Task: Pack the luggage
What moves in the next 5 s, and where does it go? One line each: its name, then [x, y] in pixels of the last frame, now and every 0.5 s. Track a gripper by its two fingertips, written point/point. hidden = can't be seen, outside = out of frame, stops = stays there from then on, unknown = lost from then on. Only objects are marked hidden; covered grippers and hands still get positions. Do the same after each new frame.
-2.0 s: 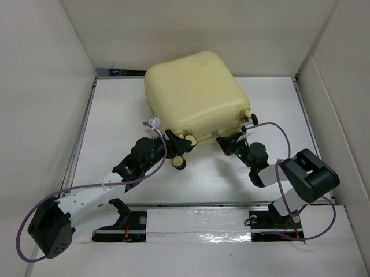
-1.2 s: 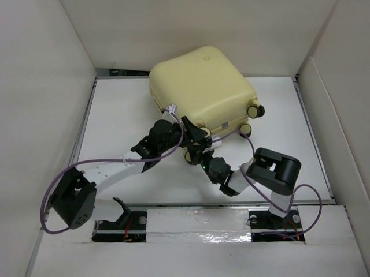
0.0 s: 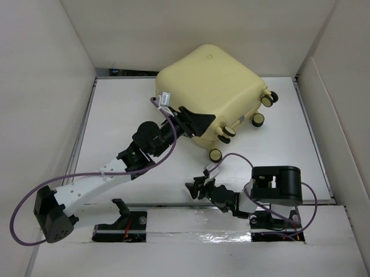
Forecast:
robot's left gripper: [202, 114]/[214, 115] [189, 135]/[192, 135] [192, 131]/[196, 131] [194, 126]/[199, 126] [198, 122]/[202, 123] [206, 118]/[209, 118] [211, 123]/[214, 124] [175, 125]/[182, 125] [176, 149]/[182, 149] [179, 146]/[188, 147] [176, 145]/[183, 145]
robot's right gripper: [185, 182]/[193, 177] [199, 155]/[206, 152] [209, 150]/[217, 149] [208, 142]/[216, 141] [206, 142]/[206, 142] [194, 144]/[194, 144] [185, 145]/[185, 145] [186, 161]/[193, 158] [196, 147]/[212, 143] [181, 137]/[200, 130] [178, 135]/[195, 130]

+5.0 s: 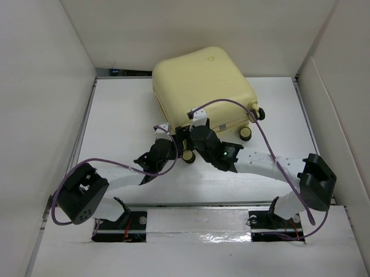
pale yellow hard-shell suitcase: [205, 98] [204, 98] [204, 98] [204, 98] [204, 97] [204, 96] [205, 97] [206, 103] [206, 104] [203, 109] [200, 113]
robot's left gripper: [176, 145]/[183, 145] [178, 145]/[184, 145] [183, 141]/[189, 142] [184, 141]/[189, 142] [181, 142]/[189, 143] [183, 138]/[184, 138] [182, 140]/[183, 140] [176, 142]/[177, 142] [176, 142]/[178, 141] [139, 131]/[151, 123] [128, 123]/[146, 119]
robot's right gripper: [178, 135]/[195, 130] [177, 136]/[194, 131] [188, 131]/[207, 128] [187, 133]/[204, 129] [187, 137]/[202, 132] [185, 135]/[196, 131] [189, 137]/[200, 133] [202, 146]/[213, 140] [201, 148]/[211, 143] [182, 156]/[192, 149] [171, 159]/[189, 145]

